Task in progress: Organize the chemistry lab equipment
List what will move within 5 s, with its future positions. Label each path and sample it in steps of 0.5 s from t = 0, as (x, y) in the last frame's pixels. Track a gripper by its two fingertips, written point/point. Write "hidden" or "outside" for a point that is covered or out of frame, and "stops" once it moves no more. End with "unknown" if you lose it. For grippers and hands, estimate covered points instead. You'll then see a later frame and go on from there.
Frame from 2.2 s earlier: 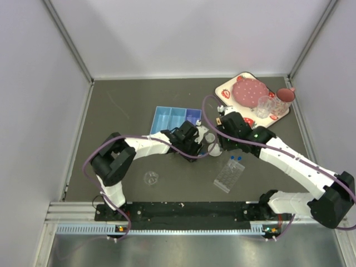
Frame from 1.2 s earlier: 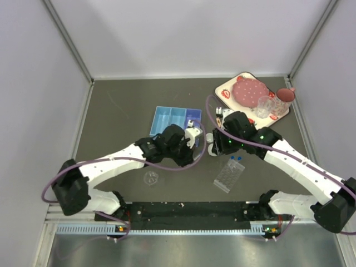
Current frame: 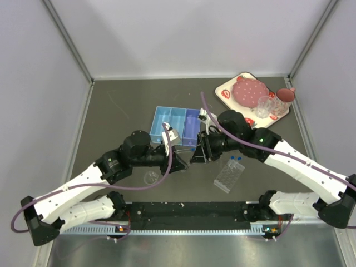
blue-capped test tube: (190, 165) (191, 163) (196, 161) (218, 158) (240, 154) (245, 157) (251, 159) (251, 161) (245, 159) stops
robot's left gripper: (187, 167)/(188, 167) (187, 167)/(187, 167) (180, 153)/(190, 170) (176, 149)/(188, 165) (177, 150)/(188, 167) stops
robot's right gripper: (190, 161)/(194, 159) (191, 161)/(192, 160) (197, 156)/(198, 156) (233, 143)/(234, 143) (247, 151)/(249, 151) (250, 151)/(252, 152) (255, 153)/(257, 154) (255, 156)/(257, 156) (250, 153)/(251, 154) (247, 153)/(249, 154) (246, 159)/(248, 159)

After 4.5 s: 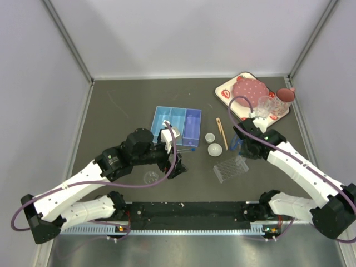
robot's right gripper: (247, 153)/(249, 154) (246, 159)/(248, 159) (245, 159)/(247, 159) (246, 159)/(248, 159) (246, 160)/(247, 161) (245, 162)/(247, 162) (245, 162)/(246, 162) (243, 161)/(246, 162) (243, 162)/(246, 163) (242, 161)/(247, 162) (235, 147)/(241, 148)

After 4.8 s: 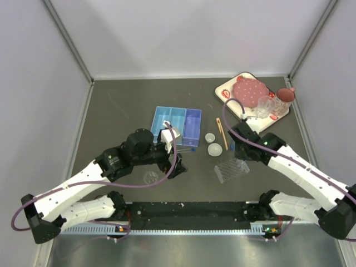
blue-capped test tube: (185, 150) hidden hidden hidden (185, 150) (185, 152) (187, 156) (194, 157) (188, 164) (186, 165) (185, 166)
robot's left gripper: (176, 152)/(187, 169) (176, 152)/(190, 165) (182, 147)/(195, 159) (178, 143)/(190, 154) (180, 147)/(191, 158) (186, 148)/(189, 151) (189, 156)/(189, 156) (197, 156)/(197, 156) (191, 162)/(191, 162) (189, 164)/(189, 164) (186, 164)/(186, 164)
robot's right gripper: (238, 153)/(244, 154) (233, 143)/(238, 143) (231, 147)/(237, 147) (230, 149)/(236, 148) (228, 149)/(234, 148) (228, 149)/(234, 148) (228, 150)/(234, 149) (221, 151)/(227, 150) (201, 160)/(205, 157) (189, 166)/(195, 161) (189, 163)/(195, 159)

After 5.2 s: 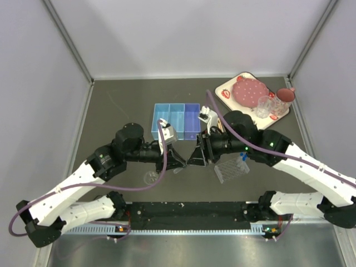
blue-capped test tube: (184, 166) (184, 166) (191, 160) (225, 146) (246, 157) (256, 163) (253, 164) (251, 163) (249, 163) (248, 164) (247, 165)
robot's left gripper: (186, 164)/(186, 164) (186, 164)/(186, 164) (184, 154)/(189, 170) (176, 148)/(185, 166) (173, 149)/(183, 167) (171, 152)/(181, 170) stops
robot's right gripper: (187, 162)/(192, 158) (188, 160)/(188, 160) (190, 157)/(190, 157) (232, 139)/(232, 139) (249, 154)/(249, 154) (257, 162)/(257, 163) (254, 164)/(254, 164) (250, 161)/(251, 161) (251, 161)/(251, 161) (252, 164)/(253, 164) (252, 166)/(253, 166)

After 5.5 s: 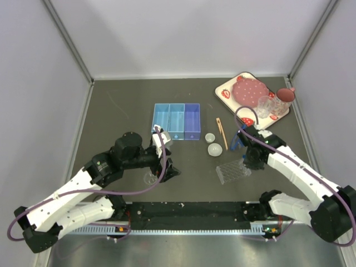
blue-capped test tube: (246, 166) (245, 168) (245, 168) (245, 168) (245, 168) (247, 169) (252, 170) (261, 170) (270, 170) (279, 170) (285, 170)
clear test tube rack: (234, 171) (233, 171) (233, 171) (233, 171) (233, 171) (235, 171) (240, 170) (249, 170) (257, 169) (265, 169) (272, 169)
robot's right gripper: (250, 167)/(251, 167) (247, 165)/(251, 167) (240, 157)/(246, 158) (216, 164)/(229, 163) (194, 169)/(214, 167) (195, 175)/(214, 172) (202, 175)/(221, 174) (211, 168)/(230, 170) (220, 163)/(239, 168) (229, 161)/(248, 168) (237, 158)/(255, 166)

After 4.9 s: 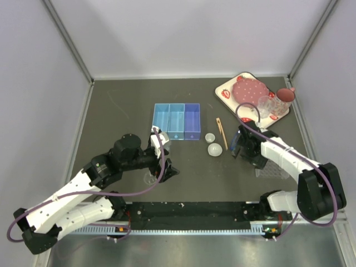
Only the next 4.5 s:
blue three-compartment organizer: (176, 121) (176, 121) (176, 121) (176, 121) (176, 121) (176, 121) (176, 121) (175, 121) (171, 116) (169, 120)
robot's left gripper: (169, 153)/(179, 171) (166, 144)/(180, 159) (152, 131)/(171, 133) (147, 131)/(165, 124) (144, 133)/(160, 123) (142, 135)/(157, 125) (140, 135)/(155, 124) (139, 136)/(154, 125) (138, 137)/(153, 127) (138, 139)/(153, 130)
robot's right gripper: (238, 158)/(256, 166) (224, 132)/(243, 137) (205, 119)/(222, 118) (194, 114)/(209, 112) (191, 116)/(204, 114) (190, 111)/(202, 105) (187, 111)/(198, 102) (188, 107)/(192, 104) (189, 108)/(190, 106) (189, 118)/(189, 118)

